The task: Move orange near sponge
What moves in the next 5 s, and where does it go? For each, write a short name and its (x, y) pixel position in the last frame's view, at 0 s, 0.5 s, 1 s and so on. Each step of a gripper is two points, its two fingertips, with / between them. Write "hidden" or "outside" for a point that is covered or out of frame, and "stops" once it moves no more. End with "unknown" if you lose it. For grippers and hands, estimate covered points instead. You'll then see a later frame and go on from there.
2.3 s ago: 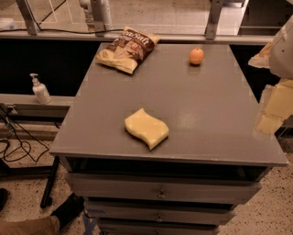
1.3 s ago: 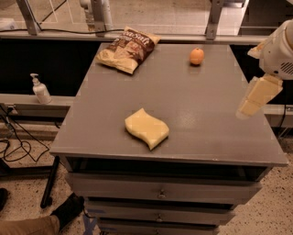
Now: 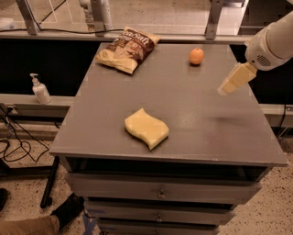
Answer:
orange: (196, 56) (196, 56) (196, 56) (196, 56) (196, 56) (196, 56) (198, 56) (200, 54) (204, 54) (208, 56) (211, 58)
robot gripper: (220, 92)/(245, 43) (214, 83)/(245, 44) (209, 73)/(244, 45) (201, 70)/(235, 46) (193, 66)/(225, 47) (186, 64)/(217, 48) (188, 62)/(206, 50) (192, 59)/(200, 51) (196, 58)/(202, 52) (200, 61)/(206, 54) (203, 64)/(209, 56)

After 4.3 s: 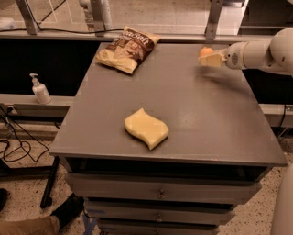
orange: (206, 55) (210, 57) (210, 57) (209, 57) (209, 59) (211, 72) (210, 78) (207, 84) (207, 100) (209, 111) (203, 122)
robot gripper: (199, 61)/(205, 53) (202, 63)/(208, 55) (203, 64)/(208, 56) (201, 64)/(207, 55) (202, 65)/(207, 57) (205, 80)/(210, 70) (204, 86)/(209, 75) (201, 92)/(207, 81) (202, 109)/(207, 95) (204, 122)/(208, 105) (200, 134)/(202, 116)

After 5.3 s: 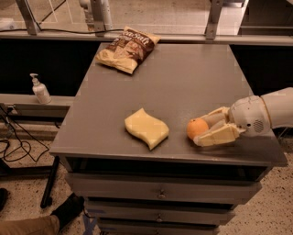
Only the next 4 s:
orange: (198, 129) (188, 131) (178, 130) (175, 128) (175, 125) (174, 123) stops
robot gripper: (195, 141)/(196, 123) (186, 144)/(187, 125) (176, 143)/(177, 124) (173, 140)/(174, 122) (172, 137)/(174, 119) (180, 146)/(179, 114) (188, 156)/(184, 110) (196, 144)/(193, 98) (216, 116)/(214, 71)

